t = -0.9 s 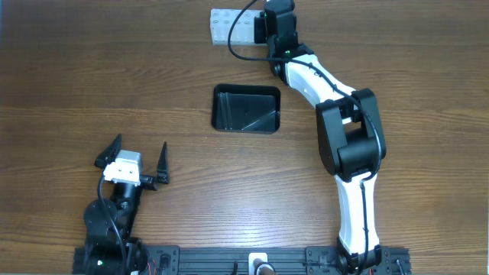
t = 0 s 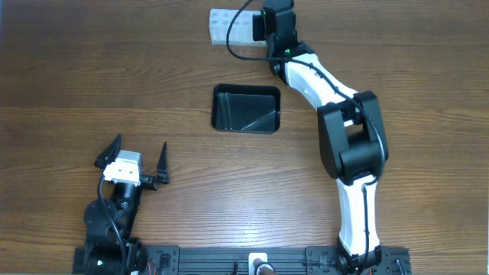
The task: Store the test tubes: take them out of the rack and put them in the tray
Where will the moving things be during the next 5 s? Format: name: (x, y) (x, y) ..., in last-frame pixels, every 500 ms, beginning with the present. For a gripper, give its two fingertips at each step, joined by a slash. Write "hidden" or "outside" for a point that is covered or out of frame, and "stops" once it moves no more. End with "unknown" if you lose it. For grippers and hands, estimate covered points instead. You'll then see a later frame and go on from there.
clear test tube: hidden hidden hidden (247, 109) (246, 113) (241, 112) (237, 112) (234, 112) stops
right gripper: (265, 24)/(272, 24) (264, 15)/(272, 14) (253, 70)/(260, 68) (246, 104)/(253, 102) (246, 108)/(254, 105) (252, 111)/(266, 108) (285, 120)/(311, 119) (319, 128)/(356, 131) (345, 135)/(391, 141) (342, 136)/(389, 141) (340, 137)/(386, 141)

